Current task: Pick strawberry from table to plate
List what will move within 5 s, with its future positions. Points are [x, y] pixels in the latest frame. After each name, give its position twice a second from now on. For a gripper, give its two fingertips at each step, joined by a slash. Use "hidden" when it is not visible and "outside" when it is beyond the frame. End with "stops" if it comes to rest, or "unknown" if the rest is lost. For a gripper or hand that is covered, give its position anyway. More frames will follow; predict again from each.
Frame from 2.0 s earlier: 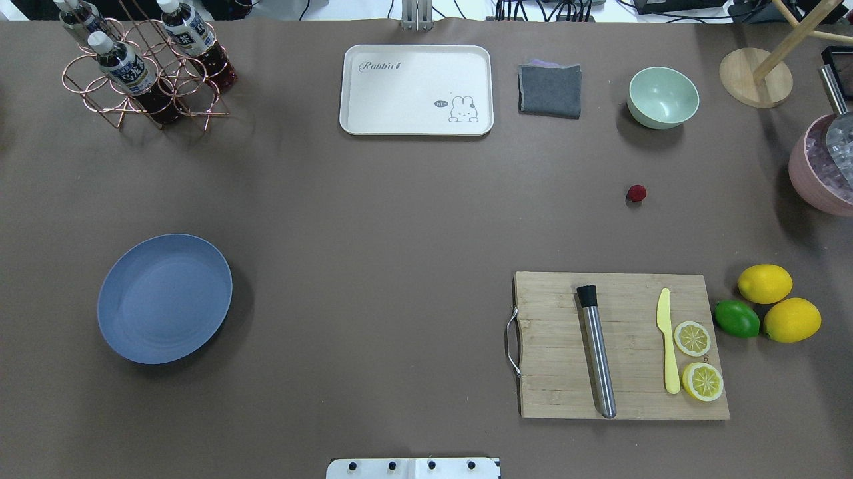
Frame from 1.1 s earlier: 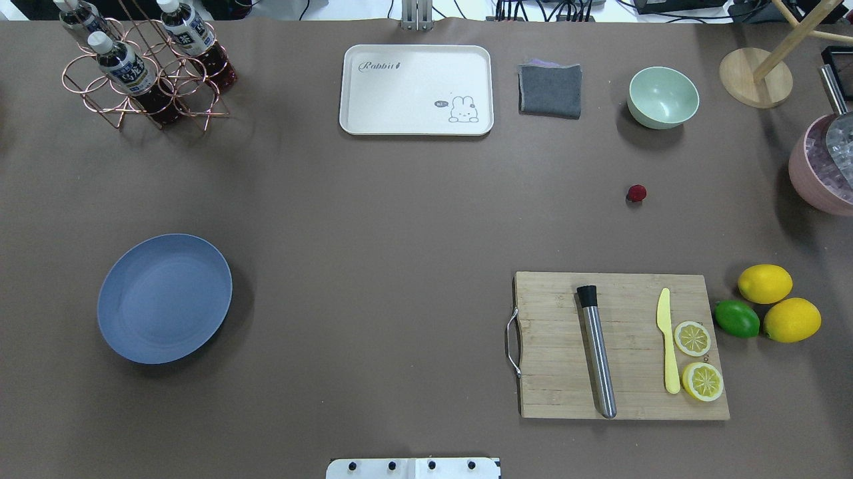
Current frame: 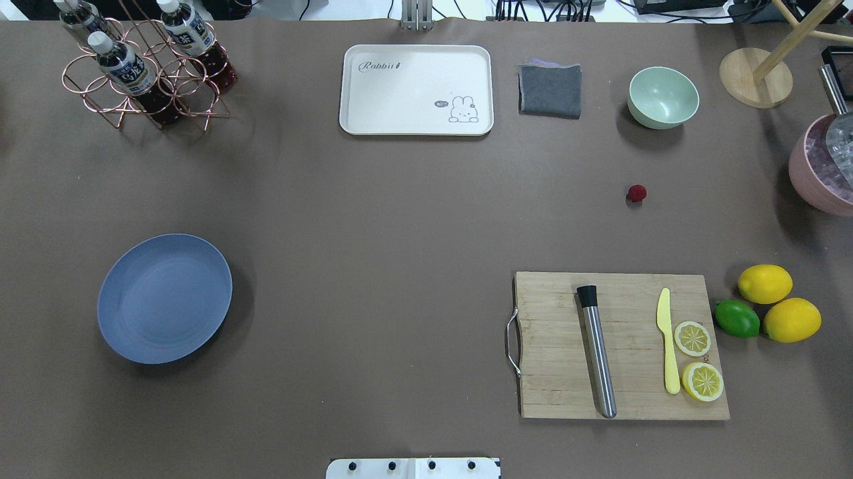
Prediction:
blue plate: [165, 298] [165, 298] [165, 298] [165, 298] [165, 298] [165, 298] [165, 298] [172, 295] [195, 277] [252, 255] [335, 235]
robot's left gripper: outside outside outside outside outside/[29, 216] [56, 261]/[100, 264] [86, 280]/[124, 283] [112, 287]/[119, 287] [123, 282]/[125, 282] [181, 247]/[183, 247] [270, 242]/[272, 241]
robot's right gripper: outside outside outside outside outside outside outside outside [837, 180]/outside [732, 172]/[780, 165] [658, 183]/[704, 173]

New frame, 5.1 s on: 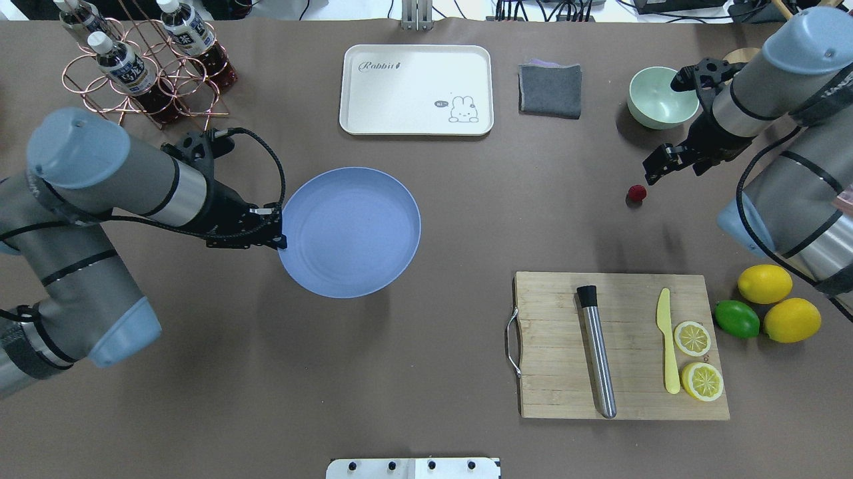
blue plate: [349, 232] [390, 264] [394, 273] [391, 280] stops
red strawberry: [637, 193] [637, 193] [637, 193] [630, 181] [537, 198] [448, 254] hidden [392, 286] stops
robot's left gripper: [280, 244]/[282, 243] [323, 273]/[325, 273] [331, 287]/[337, 285] [305, 279]/[350, 268] [221, 227]/[269, 223] [130, 187]/[179, 190] [114, 186]/[163, 190] [111, 188]/[160, 191] [69, 165]/[123, 169] outside/[11, 138] outside
robot's right gripper: [649, 184]/[693, 175] [624, 195]/[663, 188] [630, 197]/[650, 193] [616, 182]/[631, 180] [531, 196]/[548, 196] [425, 267]/[443, 268] [391, 287]/[409, 288] [384, 282]/[418, 284] [474, 208]/[527, 212] [696, 152]/[747, 150] outside

